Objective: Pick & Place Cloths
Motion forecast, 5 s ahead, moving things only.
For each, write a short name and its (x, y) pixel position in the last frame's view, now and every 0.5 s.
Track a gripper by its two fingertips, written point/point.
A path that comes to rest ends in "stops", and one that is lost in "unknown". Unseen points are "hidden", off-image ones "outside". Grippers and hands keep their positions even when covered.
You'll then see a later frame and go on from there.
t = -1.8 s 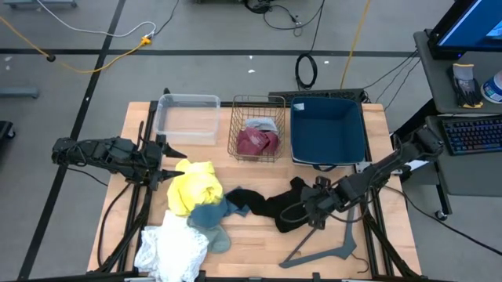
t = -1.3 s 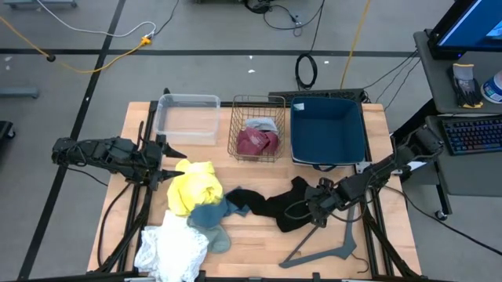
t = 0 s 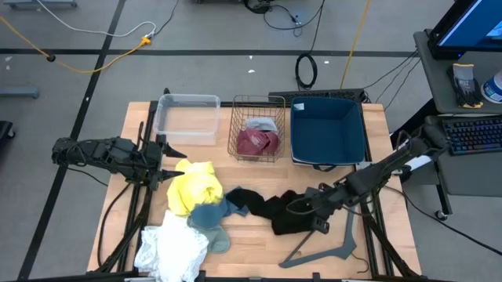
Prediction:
black sock with white label: (292, 215) (287, 213) (283, 212) (275, 199) (264, 179) (258, 158) (256, 131) (252, 113) (251, 114) (251, 119) (252, 125)
robot's right gripper: (310, 217)/(310, 217) (303, 219)/(303, 218) (297, 215)/(297, 215) (289, 209)/(289, 208) (272, 178)/(272, 177) (270, 150)/(270, 150) (266, 121)/(266, 121) (259, 102)/(260, 101) (260, 100)/(260, 100) (257, 113)/(257, 113) (262, 121)/(262, 119)

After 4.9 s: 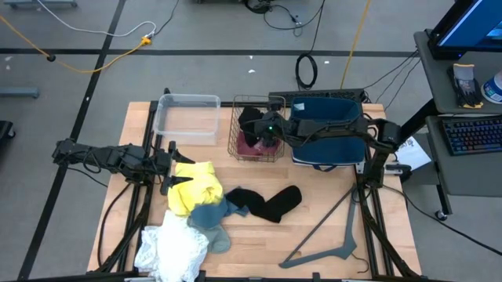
plain black sock: (265, 203) (265, 203) (265, 203) (265, 203) (265, 203) (265, 203) (264, 203) (265, 195) (268, 181) (271, 167) (266, 167)
robot's left gripper: (196, 164)/(194, 179) (196, 164)/(194, 179) (196, 166)/(193, 181) (196, 167)/(193, 182) (196, 167)/(193, 182) (196, 168)/(192, 183) (196, 168)/(192, 183) (197, 165)/(192, 180) (209, 161)/(206, 177) (226, 162)/(223, 179) (243, 168)/(240, 187)
robot's right gripper: (261, 120)/(261, 118) (262, 125)/(264, 117) (262, 150)/(263, 136) (273, 200)/(270, 184) (279, 212)/(276, 197) (279, 215)/(277, 202) (280, 207)/(280, 206) (275, 195)/(275, 195) (276, 168)/(276, 168) (275, 156)/(275, 156) (271, 156)/(271, 156)

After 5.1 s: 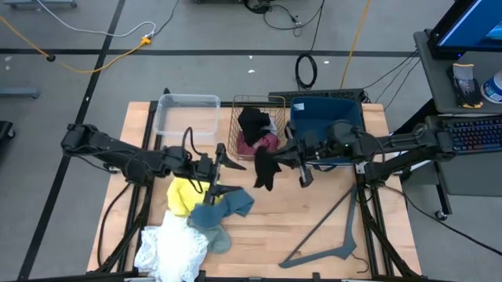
plain black sock: (265, 168) (263, 166) (261, 165) (259, 165) (258, 167) (247, 161) (226, 135) (207, 115) (191, 106) (188, 110) (189, 117)
robot's left gripper: (246, 169)/(243, 188) (254, 163)/(251, 187) (264, 159)/(263, 183) (266, 156)/(266, 174) (266, 159)/(266, 159) (256, 144)/(256, 144) (229, 111)/(229, 111) (195, 82)/(195, 82) (178, 80)/(178, 80) (185, 88)/(185, 88) (185, 100)/(185, 100)
robot's right gripper: (267, 157)/(267, 157) (260, 160)/(260, 160) (258, 153)/(258, 153) (251, 157)/(251, 157) (252, 176)/(251, 173) (256, 195)/(252, 183) (261, 200)/(257, 187) (262, 200)/(258, 188) (262, 200)/(258, 189) (262, 201)/(258, 189) (264, 207)/(260, 195)

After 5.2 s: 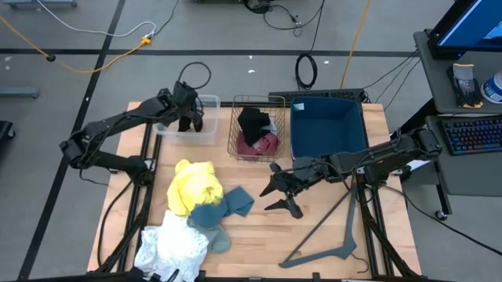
blue sock: (222, 208) (222, 208) (222, 208) (222, 208) (222, 208) (222, 208) (222, 208) (221, 210) (223, 208) (230, 192) (244, 173)
robot's left gripper: (185, 102)/(186, 102) (185, 109)/(190, 112) (185, 111)/(196, 120) (185, 104)/(195, 114) (189, 107)/(197, 120) (189, 108)/(197, 120) (189, 108)/(197, 120) (190, 110)/(197, 123) (197, 123)/(201, 137) (219, 138)/(218, 154) (237, 157)/(230, 174)
robot's right gripper: (265, 209)/(260, 197) (265, 210)/(260, 198) (268, 219)/(262, 206) (259, 231)/(253, 219) (246, 223)/(241, 211) (244, 209)/(240, 199) (246, 204)/(243, 193) (247, 203)/(247, 200) (248, 203)/(248, 202) (251, 178)/(251, 178) (253, 164)/(253, 163)

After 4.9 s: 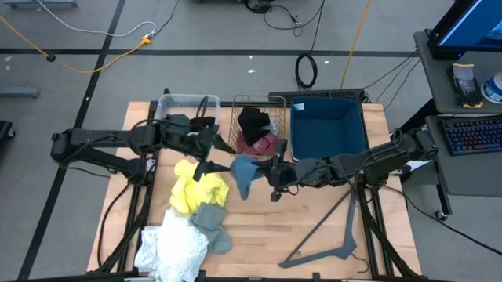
blue sock: (244, 173) (242, 172) (246, 171) (246, 173) (245, 168) (235, 153) (211, 114) (198, 103) (195, 113) (196, 117) (198, 120)
robot's left gripper: (236, 153)/(231, 170) (240, 159)/(234, 175) (250, 164)/(245, 179) (251, 171)/(245, 183) (246, 175)/(246, 175) (238, 151)/(238, 151) (212, 105)/(212, 105) (194, 91)/(194, 91) (193, 103)/(193, 103) (194, 111)/(194, 111) (196, 118)/(196, 118)
robot's right gripper: (252, 165)/(252, 164) (251, 162)/(251, 161) (250, 161)/(250, 160) (250, 161)/(250, 160) (257, 165)/(258, 158) (272, 175)/(273, 163) (276, 184)/(276, 173) (279, 189)/(279, 178) stops

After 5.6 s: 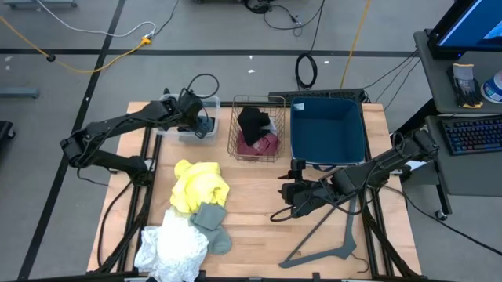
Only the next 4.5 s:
robot's left gripper: (194, 117)/(199, 121) (196, 118)/(204, 128) (196, 122)/(200, 136) (207, 169)/(205, 186) (203, 192)/(207, 207) (200, 197)/(206, 211) (196, 200)/(203, 214) (197, 209)/(203, 223) (203, 215)/(205, 222) (216, 224)/(216, 224)
robot's right gripper: (279, 189)/(279, 178) (277, 193)/(277, 182) (260, 219)/(257, 207) (262, 222)/(258, 210) stops

